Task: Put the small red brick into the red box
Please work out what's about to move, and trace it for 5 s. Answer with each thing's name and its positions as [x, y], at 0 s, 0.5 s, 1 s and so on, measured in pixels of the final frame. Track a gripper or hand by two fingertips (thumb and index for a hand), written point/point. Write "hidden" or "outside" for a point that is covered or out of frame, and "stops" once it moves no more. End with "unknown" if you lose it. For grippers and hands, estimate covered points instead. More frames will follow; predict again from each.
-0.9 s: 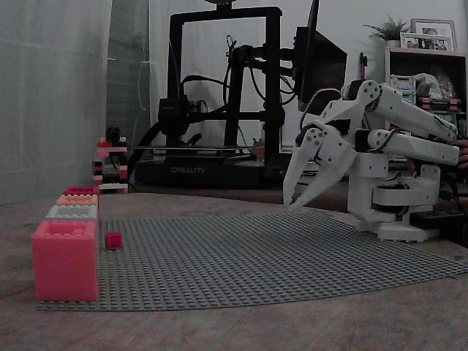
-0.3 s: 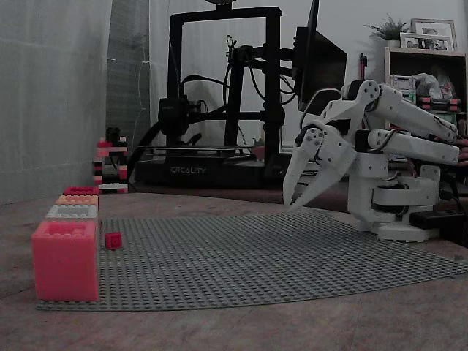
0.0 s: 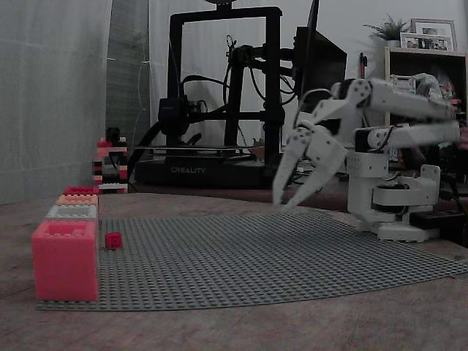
small red brick: [113, 241] [113, 241] [113, 241] [113, 241] [113, 241] [111, 232] [108, 188] [101, 157] [88, 168] [87, 174] hidden
human hand: [461, 137]/[456, 131] [442, 110]/[437, 106] [429, 110]/[423, 106] [425, 112]/[419, 109] [422, 114]/[416, 111] [421, 114]/[415, 112] [427, 107]/[418, 110] [429, 101]/[418, 108] [421, 103]/[412, 111] [419, 105]/[409, 113] [428, 110]/[419, 115]
gripper: [277, 208]/[275, 207] [205, 214]/[190, 205] [144, 227]/[130, 217] [128, 237]/[115, 227] [118, 245]/[106, 237] [115, 249]/[108, 244] [117, 245]/[113, 242] [97, 157]/[94, 154] [81, 172]/[80, 168] [83, 178]/[82, 175] [84, 181]/[80, 171]

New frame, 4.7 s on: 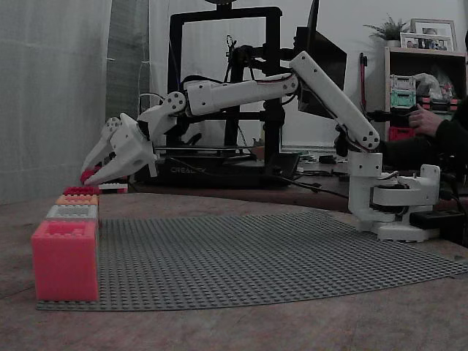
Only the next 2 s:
human hand: [418, 106]/[409, 114] [434, 112]/[426, 116] [450, 118]/[444, 118] [460, 133]/[456, 130] [465, 150]/[461, 146]
gripper: [85, 183]/[83, 179] [84, 181]/[80, 170] [129, 129]/[129, 129] [248, 204]/[248, 204] [280, 207]/[280, 207]

